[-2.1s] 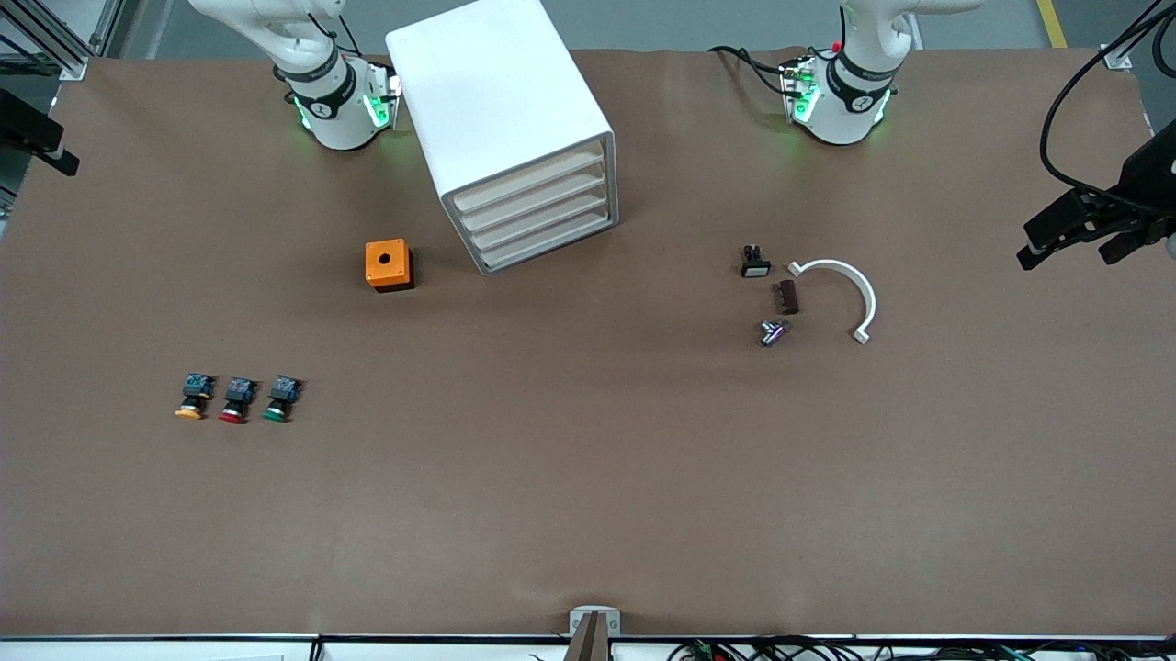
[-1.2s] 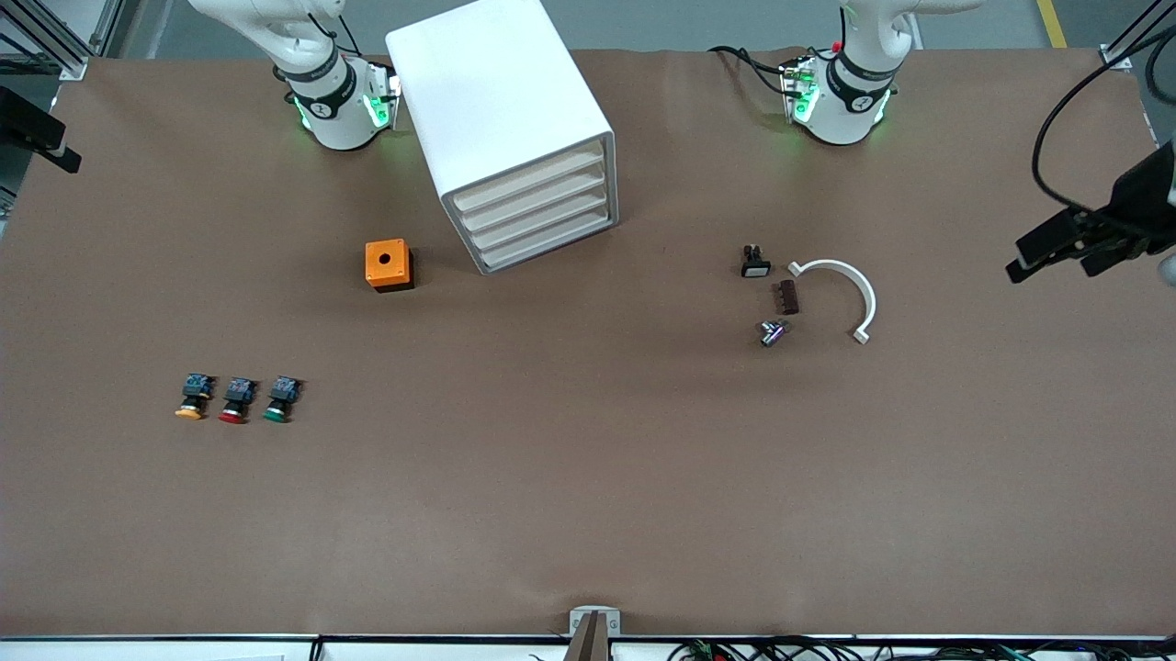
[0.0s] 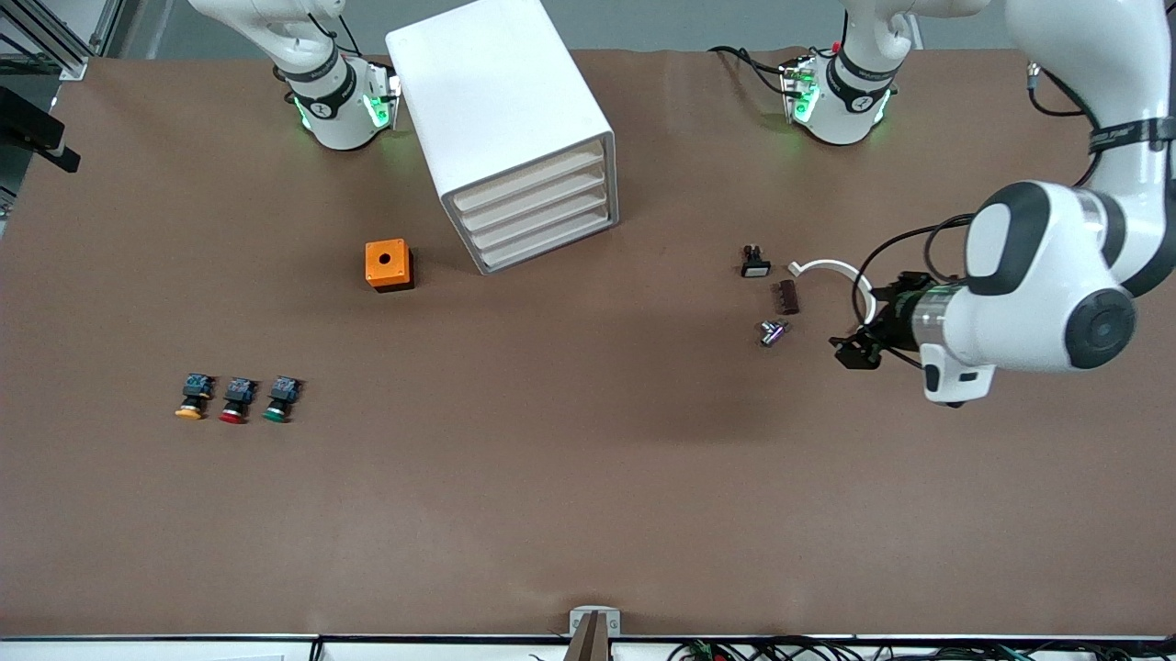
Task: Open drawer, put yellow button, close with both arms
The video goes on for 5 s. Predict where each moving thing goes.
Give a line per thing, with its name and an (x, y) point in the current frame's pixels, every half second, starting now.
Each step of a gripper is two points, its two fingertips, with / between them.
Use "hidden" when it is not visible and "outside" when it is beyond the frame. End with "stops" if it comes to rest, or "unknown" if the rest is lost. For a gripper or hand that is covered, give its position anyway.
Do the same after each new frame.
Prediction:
white drawer: (511, 128) (511, 128) (511, 128) (511, 128) (511, 128) (511, 128) (511, 128) (519, 145) (530, 169) (544, 198) (546, 205)
robot's left gripper: (835, 342)/(871, 297) (752, 322)/(768, 267) (692, 283)/(701, 233) (622, 235)/(634, 191) (582, 188)/(592, 150) (575, 177)/(582, 152) (569, 158)/(570, 151) (570, 162)/(571, 156) (589, 191)/(590, 186) (610, 224)/(610, 218) (614, 233)/(615, 226)
robot's right gripper: outside/(75, 166) outside/(74, 166) outside/(73, 172) (3, 182)/(80, 184) (49, 269)/(118, 273) (55, 350)/(121, 355) (85, 386)/(144, 388) (139, 399)/(191, 399) (159, 400)/(208, 401) (161, 397)/(208, 398) (190, 390)/(211, 392)

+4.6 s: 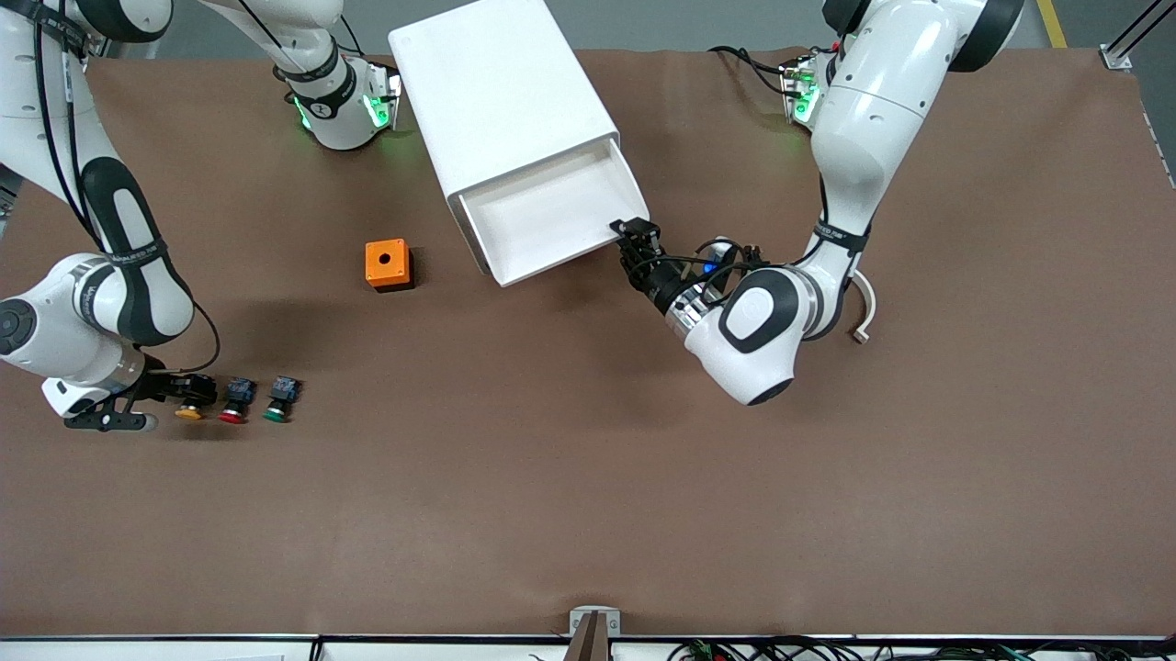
yellow push button: (195, 395) (198, 386) (200, 378) (304, 326) (409, 273) (513, 220) (542, 218) (557, 210) (560, 209) (557, 201) (552, 189)
robot's left gripper: (612, 227)/(612, 221) (615, 236)/(615, 226) (624, 263)/(628, 225) (633, 279)/(653, 232) (662, 296)/(698, 253) (657, 316)/(697, 276) (628, 316)/(669, 283) (617, 297)/(662, 268) (605, 280)/(652, 253) (591, 268)/(639, 244) (580, 256)/(628, 232)
robot's right gripper: (162, 396)/(209, 397) (193, 389)/(212, 390) (201, 365)/(221, 369) (312, 286)/(333, 297) (454, 219)/(473, 234) (520, 206)/(538, 221) (550, 207)/(565, 223) (565, 191)/(580, 208) (543, 179)/(584, 214) (415, 200)/(478, 220) (225, 260)/(294, 265)

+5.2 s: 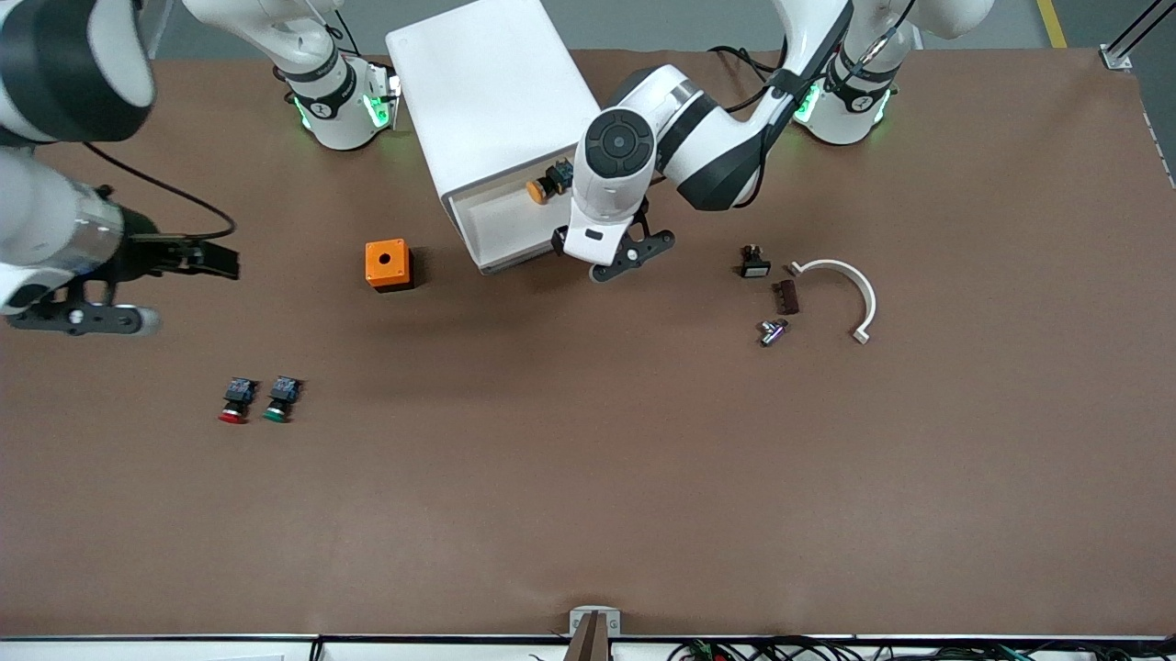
white drawer: (535, 184) (527, 167) (517, 144) (511, 128) stops
robot's left gripper: (572, 248)/(619, 223) (555, 232)/(600, 205) (537, 213)/(580, 186) (527, 204)/(570, 177) (547, 246)/(587, 214) (665, 315)/(713, 283) (831, 282)/(891, 261) (947, 221)/(1011, 215) (1005, 211)/(1072, 207) (1021, 232)/(1095, 229) (1013, 239)/(1088, 237)
robot's right gripper: (163, 268)/(233, 271) (121, 255)/(192, 260) (89, 253)/(160, 260) (49, 236)/(125, 245) (29, 204)/(109, 212) (17, 185)/(97, 194) (36, 187)/(111, 193) (35, 172)/(110, 178) (33, 173)/(109, 180) (35, 179)/(110, 187) (25, 177)/(100, 186)

